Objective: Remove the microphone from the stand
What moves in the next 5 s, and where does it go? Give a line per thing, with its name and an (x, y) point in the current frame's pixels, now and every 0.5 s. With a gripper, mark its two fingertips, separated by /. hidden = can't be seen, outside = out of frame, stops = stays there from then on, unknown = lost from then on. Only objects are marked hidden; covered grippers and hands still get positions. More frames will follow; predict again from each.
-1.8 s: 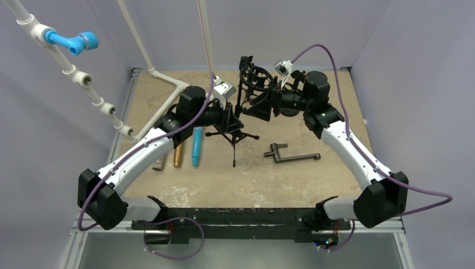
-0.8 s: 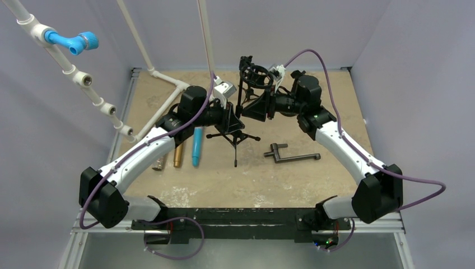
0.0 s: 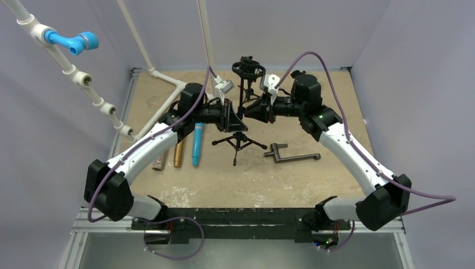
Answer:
robot's right gripper: (246, 112)/(247, 108) (254, 119)/(257, 107) (254, 120)/(260, 109) (248, 106)/(254, 99) (246, 110)/(247, 108) (247, 113)/(248, 110) (256, 121)/(259, 109) (255, 119)/(262, 105) (247, 114)/(253, 107) (248, 115)/(249, 113) (249, 114)/(250, 110)

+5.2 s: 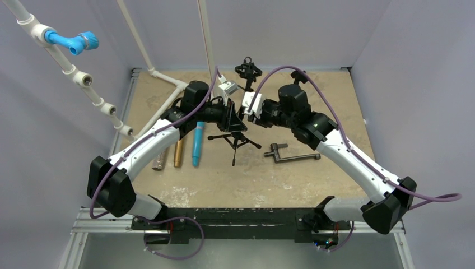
black tripod stand with shock mount: (240, 112) (240, 111) (239, 113) (239, 113) (238, 113) (239, 115) (240, 117) (242, 122) (243, 128) (241, 133) (239, 131)
robot's left gripper: (246, 127)/(247, 128) (246, 125)/(247, 127) (245, 127)/(246, 128) (245, 127)/(246, 128) (244, 126)/(245, 128) (244, 128)/(245, 129) (244, 127)/(245, 129) (243, 134)/(244, 136) (245, 142)/(245, 144) (245, 144)/(245, 146) (240, 131)/(242, 133)
robot's right gripper: (250, 115)/(252, 107) (256, 123)/(260, 110) (252, 114)/(260, 103) (247, 114)/(252, 106) (246, 115)/(247, 114) (248, 120)/(253, 108) (262, 115)/(272, 100) (263, 92)/(274, 77) (267, 95)/(276, 77) (257, 104)/(259, 99) (259, 131)/(263, 112)

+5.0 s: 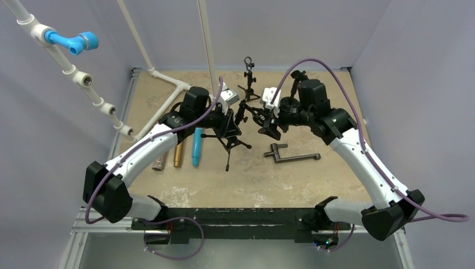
black tripod stand with shock mount: (239, 131) (236, 126) (237, 127) (239, 128) (240, 130) (247, 126) (265, 121) (299, 118) (321, 110) (329, 96) (328, 88)
robot's left gripper: (240, 130)/(241, 132) (242, 127)/(243, 128) (246, 129)/(247, 130) (247, 130)/(248, 132) (248, 132)/(250, 133) (248, 130)/(249, 132) (246, 123)/(253, 138) (243, 120)/(249, 137) (241, 121)/(247, 139) stops
robot's right gripper: (259, 130)/(263, 112) (252, 129)/(255, 115) (247, 123)/(252, 113) (243, 116)/(247, 109) (243, 118)/(245, 115) (243, 118)/(244, 116) (264, 109)/(266, 107) (295, 116)/(299, 114) (327, 105)/(332, 105) (334, 84)/(339, 84) (332, 78)/(336, 78)

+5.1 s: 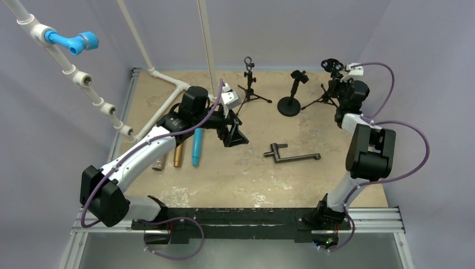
robot's left gripper: (242, 124)/(249, 141) (242, 123)/(249, 140) (241, 121)/(248, 139) (232, 111)/(244, 130) (209, 99)/(229, 113) (194, 94)/(216, 102) (177, 92)/(202, 96) (175, 91)/(200, 100) (167, 100)/(193, 110) (163, 103)/(189, 111) (164, 104)/(189, 112)
robot's right gripper: (330, 81)/(335, 81) (327, 89)/(332, 89) (323, 91)/(336, 91) (319, 95)/(340, 95) (330, 89)/(354, 91) (339, 75)/(366, 77) (329, 91)/(355, 92) (320, 105)/(343, 107) (317, 111)/(339, 111) stops

